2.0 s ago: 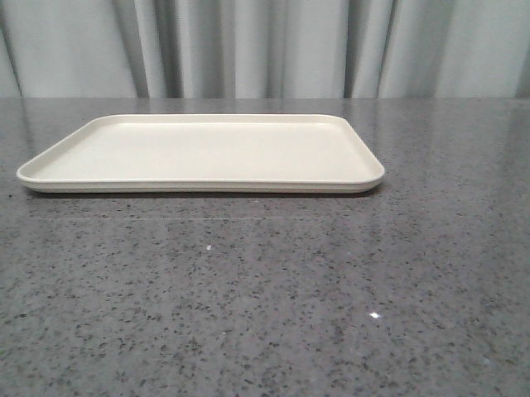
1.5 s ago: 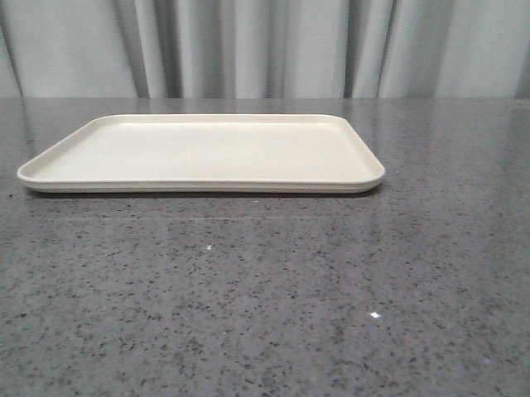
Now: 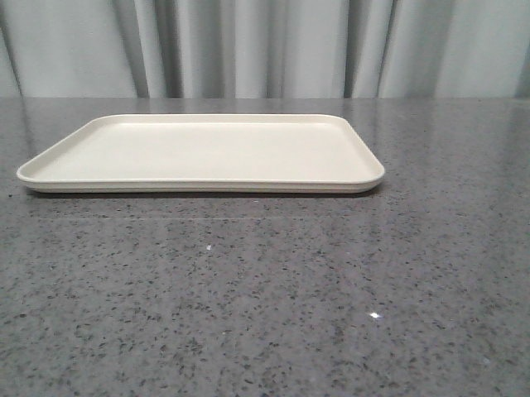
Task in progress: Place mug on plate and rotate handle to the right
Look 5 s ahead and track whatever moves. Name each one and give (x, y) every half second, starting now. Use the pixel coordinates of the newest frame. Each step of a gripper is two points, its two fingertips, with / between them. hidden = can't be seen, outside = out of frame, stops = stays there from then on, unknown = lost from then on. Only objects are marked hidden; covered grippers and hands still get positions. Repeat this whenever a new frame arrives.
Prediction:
white smiley mug with black handle: hidden hidden hidden hidden (162, 3) (179, 37) (199, 71) (212, 93) (213, 109) stops
left gripper: outside outside outside outside outside (162, 37)/(149, 36) (171, 49)/(158, 47) (185, 73)/(171, 70) (189, 89)/(175, 86) stops

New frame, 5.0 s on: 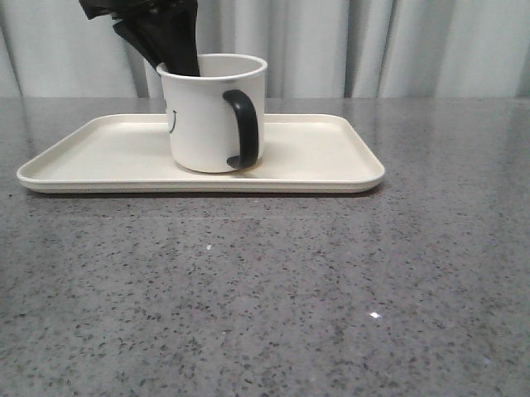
left gripper: (193, 89)/(173, 85) (195, 73)/(167, 73) outside outside outside outside outside outside outside outside outside

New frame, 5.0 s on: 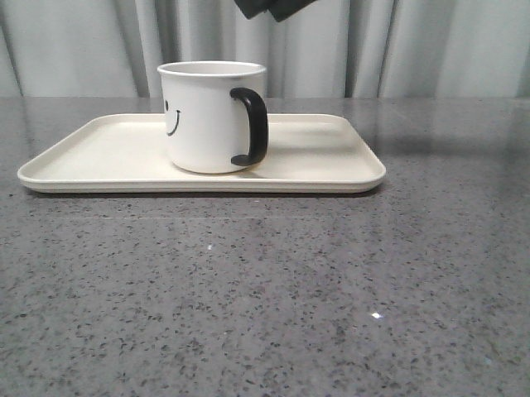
white smiley mug with black handle: (214, 117) (214, 117) (214, 117) (218, 116) (223, 116) (232, 116) (234, 116) (227, 102) (217, 85) (207, 77) (206, 98)
right gripper: (244, 13)/(276, 17) (243, 51)/(275, 55) (230, 66)/(263, 71) (232, 73)/(260, 78) (233, 80)/(256, 85) (239, 80)/(256, 83) (238, 79)/(253, 83) (226, 64)/(241, 67) (212, 45)/(227, 47) (199, 35)/(215, 37) (200, 57)/(216, 59)

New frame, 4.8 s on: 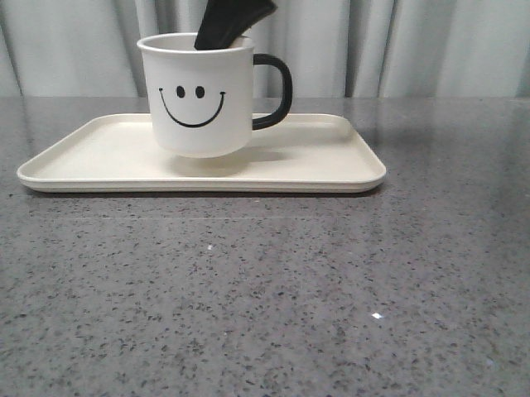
white smiley mug with black handle: (206, 94) (207, 103) (207, 110) (206, 114) (206, 117) stops
right gripper: (200, 53)/(215, 55) (201, 62)/(216, 65) (201, 70)/(217, 72) (201, 75)/(217, 77) (201, 78)/(218, 80) (201, 77)/(219, 79) (194, 44)/(216, 46) (189, 19)/(213, 20) outside outside outside

